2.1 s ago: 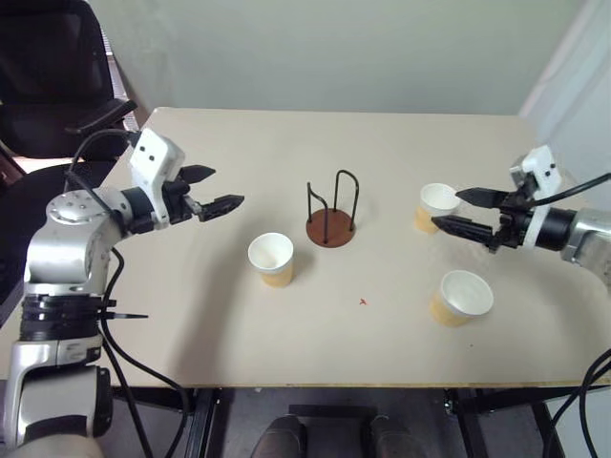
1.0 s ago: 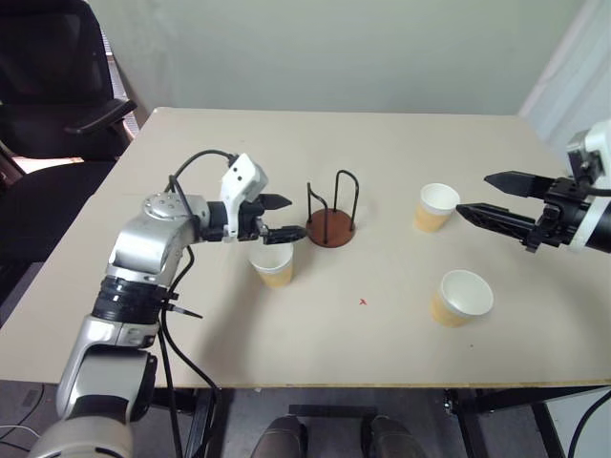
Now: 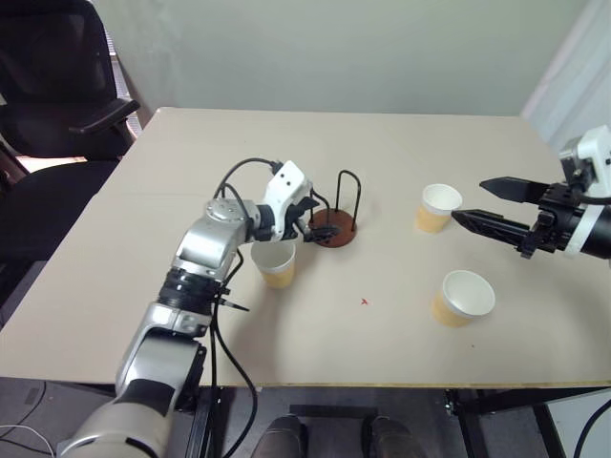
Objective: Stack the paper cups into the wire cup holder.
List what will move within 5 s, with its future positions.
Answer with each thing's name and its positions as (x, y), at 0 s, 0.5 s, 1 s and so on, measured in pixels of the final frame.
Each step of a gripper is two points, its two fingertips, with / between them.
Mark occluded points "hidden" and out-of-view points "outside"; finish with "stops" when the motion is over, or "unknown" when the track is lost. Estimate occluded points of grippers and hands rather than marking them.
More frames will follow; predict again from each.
wire cup holder with wooden base: (332, 213) (332, 213) (348, 235) (364, 263) (377, 284) stops
yellow and white paper cup: (437, 208) (437, 208) (437, 208) (437, 208) (437, 208) (437, 208) (437, 208) (437, 206) (432, 199) (401, 218) (374, 280)
left gripper: (320, 203)/(341, 230) (331, 208)/(337, 213) (342, 231)/(345, 237) (354, 259)/(353, 269) (359, 276)/(356, 295) (338, 242)/(337, 285) (305, 198)/(313, 240) (304, 201)/(314, 241) (303, 205)/(311, 245) (300, 215)/(305, 257) (300, 214)/(305, 256)
right gripper: (479, 183)/(451, 214) (479, 187)/(450, 216) (486, 188)/(456, 218) (495, 188)/(465, 220) (499, 185)/(469, 219) (476, 175)/(450, 212) (440, 189)/(425, 222) (434, 204)/(426, 223) (434, 200)/(424, 212) (411, 216)/(401, 235) (378, 247)/(381, 259)

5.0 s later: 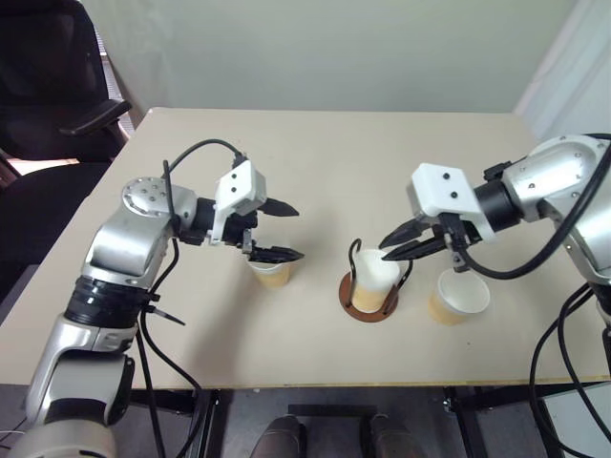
yellow and white paper cup: (272, 260) (272, 260) (269, 260) (273, 251) (309, 207) (348, 207) (368, 233) (383, 254) (383, 268) stops
left gripper: (300, 214)/(305, 256) (269, 239)/(259, 285) (267, 255)/(261, 283) (272, 257)/(273, 267) (302, 209)/(306, 223) (338, 206)/(341, 222) (359, 235)/(359, 248) (383, 247)/(374, 266) (400, 211)/(368, 258) (340, 206)/(322, 252) (332, 205)/(317, 250)
right gripper: (378, 247)/(381, 259) (398, 203)/(399, 230) (401, 201)/(401, 228) (406, 204)/(405, 231) (433, 228)/(430, 253) (453, 242)/(449, 268) (467, 249)/(460, 274) (478, 256)/(468, 283) (483, 270)/(471, 305) (471, 286)/(460, 332) (458, 297)/(452, 329)

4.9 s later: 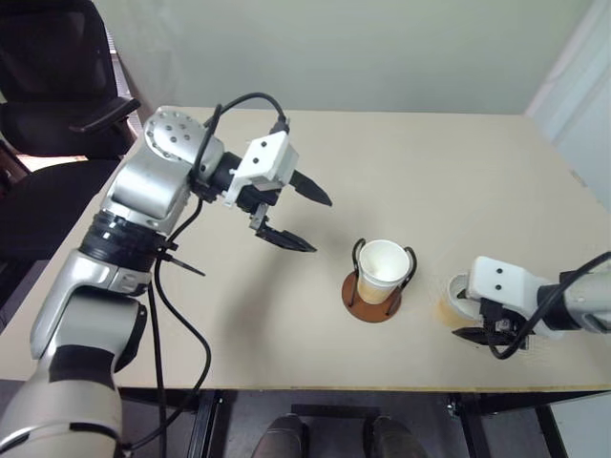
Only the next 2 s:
yellow and white paper cup: (471, 302) (466, 300) (416, 203) (392, 235) (380, 258)
left gripper: (332, 205)/(317, 250) (330, 202)/(317, 248) (323, 207)/(310, 252) (315, 202)/(304, 247) (306, 206)/(296, 250)
right gripper: (457, 296)/(452, 332) (460, 304)/(453, 315) (426, 211)/(414, 229) (399, 241)/(393, 257) (374, 234)/(386, 284)

